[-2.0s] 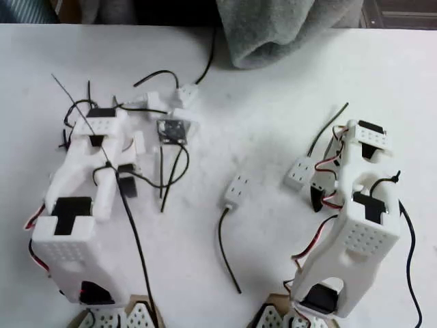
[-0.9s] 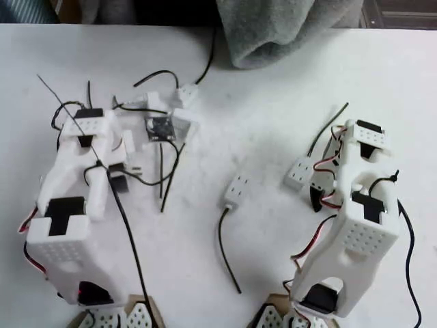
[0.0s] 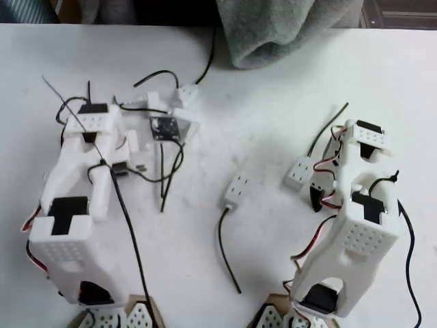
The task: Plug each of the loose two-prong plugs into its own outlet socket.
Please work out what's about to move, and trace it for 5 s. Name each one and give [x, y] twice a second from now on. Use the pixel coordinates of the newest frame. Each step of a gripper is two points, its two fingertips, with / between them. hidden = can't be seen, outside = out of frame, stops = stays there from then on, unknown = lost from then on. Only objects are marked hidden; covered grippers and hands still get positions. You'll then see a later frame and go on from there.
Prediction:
white two-prong plug with black cord: [130, 168] [138, 203] [145, 204] [146, 204] [147, 201] [147, 193] hidden [184, 164] [188, 153] [198, 158] [208, 165]
white outlet socket with plug inserted: [149, 104] [149, 104] [149, 104] [149, 104] [149, 104] [149, 104] [150, 104] hidden [179, 165] stops
left gripper: [123, 161]/[124, 176] [128, 195]/[127, 209] [137, 196]/[136, 225] [140, 196]/[139, 218] [143, 193]/[142, 210] [144, 186]/[144, 202] [155, 161]/[159, 173] [177, 159]/[187, 166] [184, 146]/[199, 152] [195, 150]/[210, 157] [207, 156]/[221, 163]
right gripper: [317, 211]/[328, 209] [317, 211]/[328, 209] [317, 211]/[328, 209] [317, 211]/[328, 209] [317, 211]/[328, 209] [317, 211]/[328, 209] [317, 211]/[328, 209] [317, 211]/[328, 209] [316, 203]/[328, 201] [318, 162]/[330, 162] [312, 132]/[324, 131]

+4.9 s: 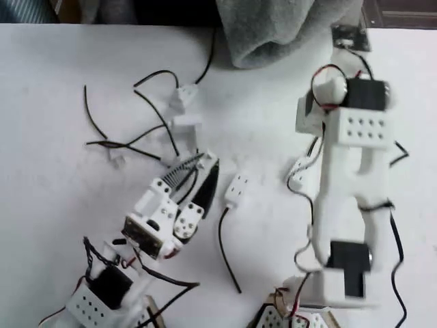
white two-prong plug with black cord: [206, 162] [219, 175] [219, 176] [222, 174] [224, 172] [226, 170] [215, 169] [208, 161] hidden hidden hidden
left gripper: [203, 154]/[218, 161] [220, 165]/[231, 174] [220, 166]/[232, 175] [221, 165]/[233, 175] [222, 164]/[234, 174] [222, 164]/[234, 173] [212, 163]/[223, 171] [204, 155]/[216, 162] [210, 151]/[222, 159] [220, 155]/[231, 162] [218, 158]/[229, 165]
right gripper: [320, 130]/[332, 130] [281, 140]/[292, 136] [244, 177]/[251, 174] [239, 172]/[246, 166] [233, 166]/[241, 159] [244, 159]/[252, 154] [290, 149]/[298, 147] [327, 189]/[336, 189] [345, 226]/[354, 229] [361, 239]/[369, 245] [365, 246]/[373, 252]

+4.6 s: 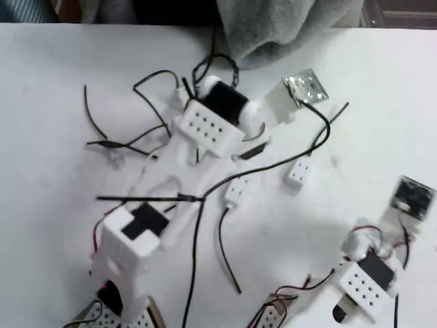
white outlet socket with black cord: [237, 190] [237, 190] [237, 190] [237, 190] [237, 190] [236, 190] [236, 190] [236, 190] [236, 188] hidden [205, 200]
left gripper: [222, 156]/[233, 163] [217, 159]/[228, 166] [212, 162]/[224, 168] [213, 168]/[225, 174] [221, 178]/[233, 185] [223, 181]/[235, 188] [219, 174]/[232, 180] [222, 178]/[234, 184] [222, 178]/[234, 184] [220, 187]/[231, 195] [215, 193]/[227, 200]
right gripper: [364, 242]/[372, 248] [365, 247]/[373, 253] [366, 252]/[373, 259] stops

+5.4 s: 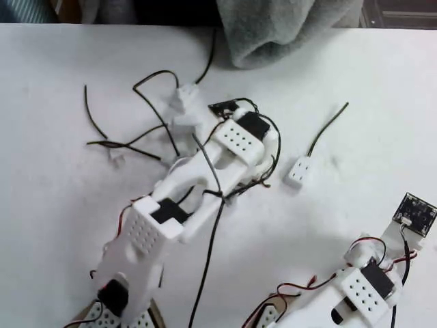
white outlet socket with black cord: [201, 199] [206, 200] [208, 200] [210, 200] [210, 200] [210, 200] [210, 200] [210, 201] [210, 200] [208, 199] hidden
white outlet socket with plug inserted: [190, 127] [188, 123] [188, 121] [187, 120] hidden [187, 120] hidden hidden [187, 118] stops
left gripper: [209, 193]/[221, 201] [204, 193]/[227, 202] [206, 184]/[239, 197] [208, 176]/[251, 192] [163, 151]/[210, 167] [140, 161]/[145, 204] [174, 172]/[174, 214] [201, 183]/[196, 223] [206, 190]/[201, 227] [198, 176]/[196, 207] [195, 143]/[198, 167]
right gripper: [364, 252]/[371, 259] [364, 252]/[371, 259] [363, 252]/[371, 259] [363, 251]/[371, 258] [360, 250]/[368, 256] [358, 250]/[366, 256] [358, 250]/[366, 256] [357, 249]/[365, 255] stops

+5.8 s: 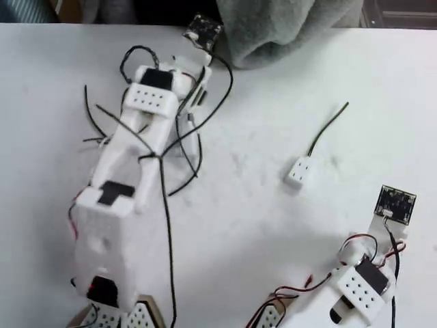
white two-prong plug with black cord: hidden hidden [233, 111] [239, 123] [240, 125] [240, 125] [241, 125] [242, 124] hidden hidden hidden
white outlet socket with black cord: hidden hidden [218, 112] [226, 114] [227, 115] [227, 115] [228, 115] [229, 114] hidden hidden hidden
white outlet socket with black cord: [300, 172] [300, 172] [300, 172] [300, 172] [300, 172] [300, 172] [300, 172] [300, 172] [275, 173] [244, 173] [213, 174]
left gripper: [190, 91]/[202, 102] [167, 87]/[200, 90] [117, 96]/[161, 90] [26, 121]/[68, 110] [6, 164]/[46, 154] [7, 178]/[47, 169] [13, 186]/[55, 178] [11, 187]/[52, 180] [9, 188]/[50, 180] stops
right gripper: [354, 249]/[363, 254] [354, 249]/[363, 254] [354, 249]/[363, 254] [353, 248]/[362, 254] [372, 216]/[382, 220] [351, 175]/[368, 178] [310, 167]/[333, 171] [291, 166]/[316, 173] [265, 167]/[289, 172] [236, 169]/[257, 169] [206, 171]/[225, 167]

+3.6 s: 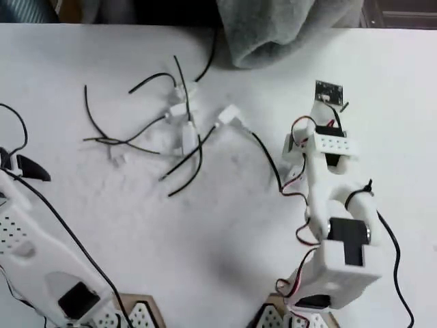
white outlet socket with black cord: [300, 172] [269, 173] [238, 173] [210, 180] [201, 202] [216, 189] [230, 175] [201, 190] [184, 204] [190, 210] [195, 216]
left gripper: [10, 187]/[51, 180] [9, 188]/[49, 180] [8, 189]/[48, 181] [8, 189]/[48, 181] [17, 185]/[57, 178] [42, 174]/[83, 169] [68, 163]/[110, 159] [66, 159]/[107, 152] [51, 161]/[90, 150] stops
right gripper: [289, 166]/[314, 174] [259, 168]/[282, 171] [230, 169]/[250, 169] [203, 176]/[222, 173] [195, 194]/[214, 194] [209, 181]/[228, 181] [222, 169]/[242, 168] [195, 179]/[214, 176] [175, 196]/[195, 192] [189, 205]/[206, 198] [212, 217]/[222, 203]

